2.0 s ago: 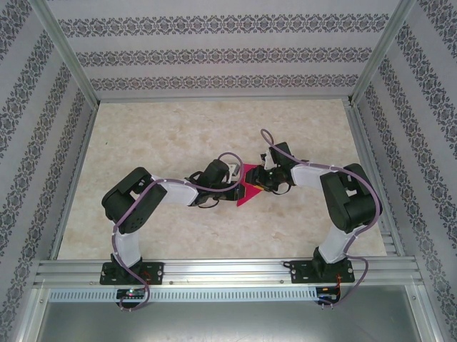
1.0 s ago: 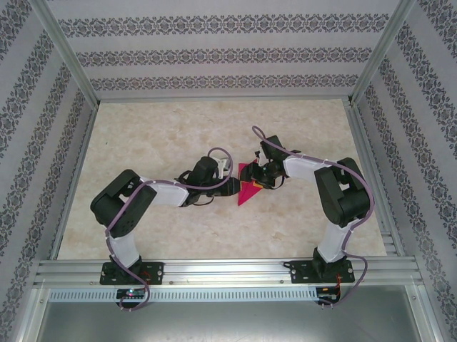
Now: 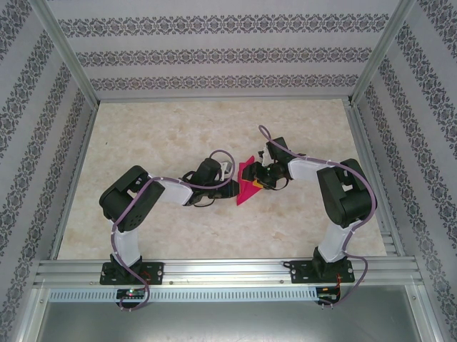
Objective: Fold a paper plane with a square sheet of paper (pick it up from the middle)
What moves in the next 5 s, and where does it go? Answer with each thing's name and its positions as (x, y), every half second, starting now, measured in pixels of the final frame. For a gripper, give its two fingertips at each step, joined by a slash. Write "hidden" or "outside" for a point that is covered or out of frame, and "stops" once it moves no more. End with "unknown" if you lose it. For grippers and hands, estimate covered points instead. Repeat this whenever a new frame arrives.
robot's left gripper: (237, 190)/(239, 190) (237, 190)/(239, 190) (239, 181)/(241, 180) (241, 182)/(243, 181) (242, 181)/(243, 181) (239, 186)/(239, 185) (239, 186)/(240, 186) (239, 186)/(241, 186) (235, 183)/(240, 182) (237, 186)/(242, 185) (244, 187)/(246, 186)

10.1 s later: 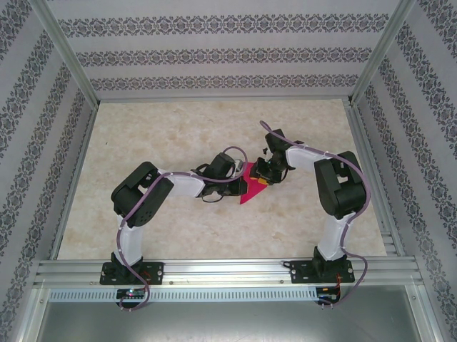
robot's right gripper: (252, 178)/(259, 182) (253, 165)/(256, 166) (248, 181)/(248, 181) (248, 179)/(248, 179) (246, 183)/(246, 183) (243, 186)/(243, 186) (243, 186)/(243, 186) (253, 179)/(253, 179) (251, 170)/(252, 170) (246, 179)/(246, 179) (254, 166)/(254, 166)

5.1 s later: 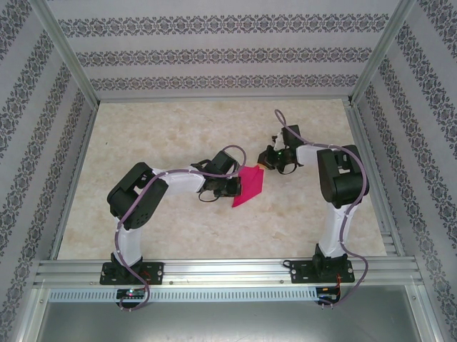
robot's left gripper: (238, 194)/(238, 194) (238, 193)/(238, 193) (238, 193)/(238, 193) (238, 193)/(239, 193) (237, 194)/(238, 194) (230, 200)/(236, 199) (234, 204)/(235, 203) (233, 205)/(236, 204) (234, 205)/(234, 205) (233, 200)/(238, 199) (237, 201)/(240, 200)
robot's right gripper: (257, 163)/(257, 163) (251, 168)/(251, 168) (253, 173)/(253, 173) (246, 175)/(247, 175) (241, 185)/(241, 185) stops

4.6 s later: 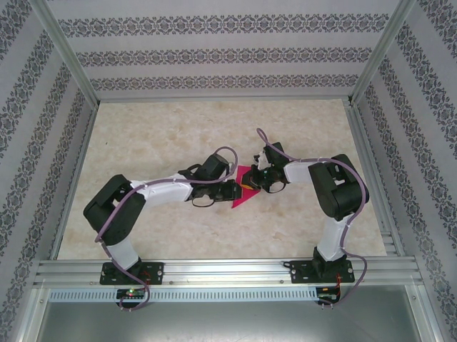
robot's left gripper: (236, 196)/(240, 196) (236, 202)/(239, 201) (234, 205)/(236, 204) (233, 207)/(234, 207) (232, 206)/(233, 205) (241, 195)/(242, 195) (237, 202)/(238, 202) (230, 213)/(230, 213) (237, 199)/(237, 199) stops

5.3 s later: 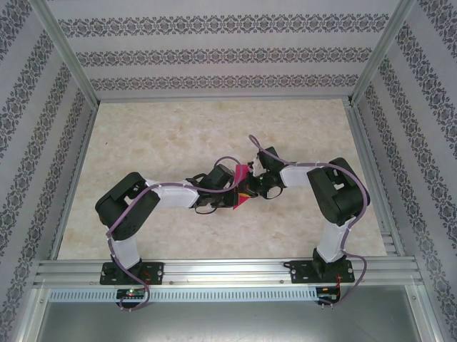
pink folded paper: (246, 183) (246, 183) (246, 183) (246, 184) (246, 184) (245, 183) (244, 181) (239, 166) (234, 155) (228, 152) (202, 145)
robot's left gripper: (236, 202)/(236, 202) (235, 202)/(236, 202) (235, 202)/(236, 202) (237, 197)/(242, 197) (220, 182)/(230, 179) (211, 186)/(225, 181) (203, 184)/(221, 176) (220, 176)/(233, 165) (231, 165)/(233, 162) (223, 161)/(224, 161) (194, 166)/(195, 166)
robot's right gripper: (237, 193)/(237, 193) (244, 180)/(244, 180) (250, 167)/(251, 167) (261, 155)/(265, 158) (247, 176)/(253, 180) (242, 181)/(247, 184) (238, 179)/(238, 179) (236, 154)/(236, 154) (236, 150)/(236, 151) (249, 142)/(256, 152) (261, 154)/(275, 163)

